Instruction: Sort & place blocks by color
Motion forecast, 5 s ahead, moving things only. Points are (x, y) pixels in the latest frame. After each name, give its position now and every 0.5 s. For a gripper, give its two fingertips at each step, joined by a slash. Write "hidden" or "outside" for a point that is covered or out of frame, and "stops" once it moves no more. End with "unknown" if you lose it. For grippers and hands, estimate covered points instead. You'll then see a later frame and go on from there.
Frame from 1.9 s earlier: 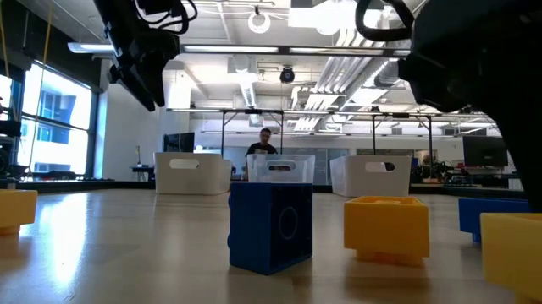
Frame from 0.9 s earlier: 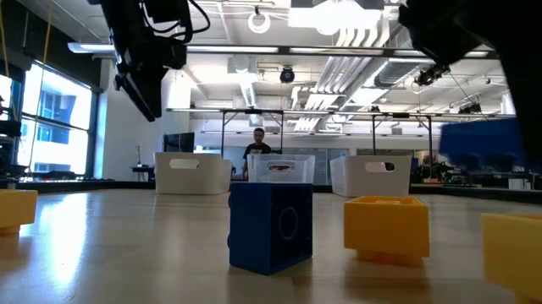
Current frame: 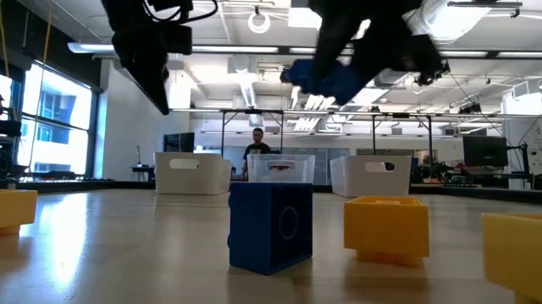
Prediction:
blue toy block: (323, 80) (257, 84) (250, 43) (255, 13) (267, 4) (264, 3) (260, 2) (255, 1) (254, 2) (254, 5) (243, 38)
robot's left gripper: (168, 114)/(168, 111) (192, 99)/(187, 96) (212, 73)/(204, 64) (239, 41)/(237, 24) (253, 9)/outside (253, 7)/outside outside outside outside (250, 4)/outside (247, 22)/(246, 12)
robot's right gripper: (317, 86)/(332, 99) (249, 84)/(260, 96) (231, 47)/(238, 59) (252, 9)/(256, 19) outside/(262, 9) outside/(258, 8) outside/(253, 7) outside/(245, 4) outside/(245, 6) (243, 0)/(249, 16) (253, 24)/(265, 47)

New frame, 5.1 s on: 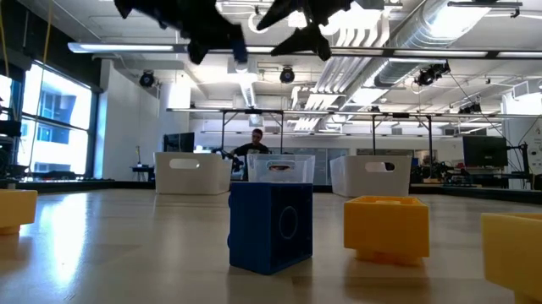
blue toy block: (240, 46) (193, 111) hidden hidden hidden hidden hidden hidden hidden hidden hidden
yellow toy block: (386, 228) (386, 228) (386, 228) (386, 228) (386, 228) (386, 228) (376, 222) (351, 209) (326, 195) (288, 162) (275, 130)
robot's left gripper: (240, 42)/(241, 34) (192, 105)/(197, 104) (186, 144)/(192, 144) (188, 139)/(196, 139) (194, 124)/(201, 118) (165, 92)/(172, 79) (139, 54)/(146, 30) (115, 51)/(124, 28) (68, 65)/(76, 54) (57, 63)/(66, 50) (55, 62)/(68, 51)
robot's right gripper: (257, 31)/(269, 53) (279, 58)/(295, 79) (285, 51)/(304, 75) (303, 28)/(307, 62) (358, 31)/(323, 62) (435, 80)/(355, 93) (435, 163)/(346, 158) (426, 230)/(348, 217) (406, 225)/(370, 221) (307, 164)/(298, 163) (284, 130)/(285, 129)

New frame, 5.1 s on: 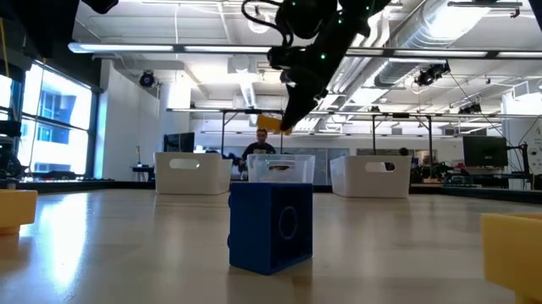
yellow toy block: (274, 125) (275, 117) (276, 128) (277, 135) (277, 145) (279, 171) (279, 182) stops
robot's left gripper: (53, 62)/(70, 51) (50, 67)/(80, 61) outside/(42, 93) outside outside outside outside outside outside outside/(3, 169) (75, 86)/(80, 72)
robot's right gripper: (283, 130)/(285, 129) (279, 122)/(283, 121) (280, 137)/(284, 137) (280, 140)/(284, 140) (279, 140)/(284, 140) (278, 139)/(283, 138) (277, 139)/(282, 138) (277, 138)/(282, 138) (272, 137)/(278, 136) (259, 103)/(261, 108) (241, 40)/(237, 58)

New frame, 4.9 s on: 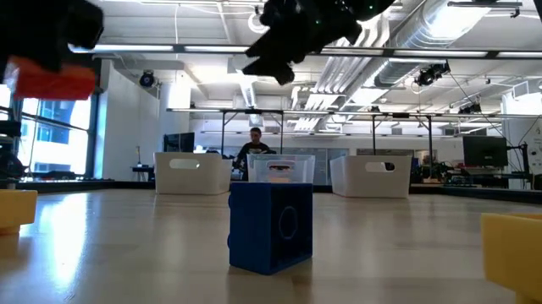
red toy block: (51, 79) hidden hidden hidden hidden hidden (252, 7) (272, 49) (298, 97) (323, 122) (348, 146)
robot's left gripper: (55, 104)/(62, 92) (123, 25)/(122, 5) outside outside outside outside outside (244, 31)/outside (240, 64)/(248, 38) (215, 100)/(229, 82) (188, 115)/(205, 100)
robot's right gripper: (246, 56)/(243, 72) outside outside outside outside outside outside (243, 22)/(241, 30) (297, 107)/(298, 110) (332, 129)/(334, 129) (346, 152)/(349, 151)

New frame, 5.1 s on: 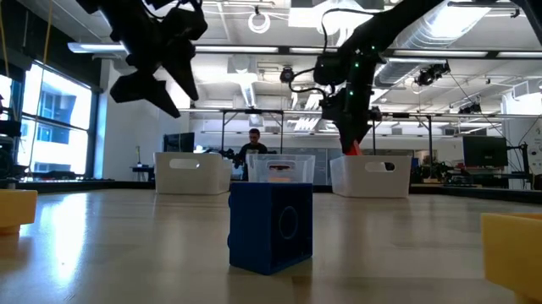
robot's left gripper: (183, 117)/(199, 103) (161, 120)/(174, 108) (119, 122)/(128, 115) (117, 120)/(122, 113) stops
robot's right gripper: (346, 153)/(350, 153) (347, 155)/(357, 153) (334, 130)/(348, 134) (270, 81)/(283, 95) (245, 42)/(257, 64) outside/(235, 18) (250, 77)/(271, 91) (255, 122)/(279, 131) (258, 168)/(284, 172) (259, 180)/(285, 182) (255, 179)/(281, 182)

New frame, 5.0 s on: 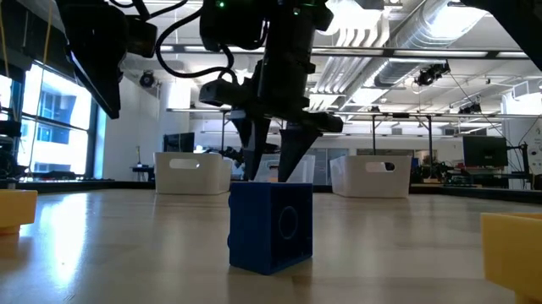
blue toy block: hidden hidden hidden (220, 133) (219, 107) (216, 95) (207, 80) (207, 73) (209, 80) (199, 104) (189, 134)
robot's left gripper: (121, 120)/(123, 114) (121, 120)/(122, 114) (122, 120)/(123, 115) (134, 123)/(141, 117) (183, 103)/(193, 87) (196, 92)/(207, 73) (197, 89)/(208, 70) (205, 79)/(210, 69) (206, 80)/(209, 73) (199, 98)/(203, 94) (188, 127)/(192, 126)
robot's right gripper: (254, 179)/(281, 182) (258, 208)/(286, 208) (262, 202)/(274, 202) (229, 146)/(235, 149) (229, 112)/(231, 114) (224, 100)/(226, 100) (211, 85)/(215, 86) (213, 83)/(217, 85) (212, 84)/(226, 88) (226, 95)/(247, 100) (223, 98)/(240, 102)

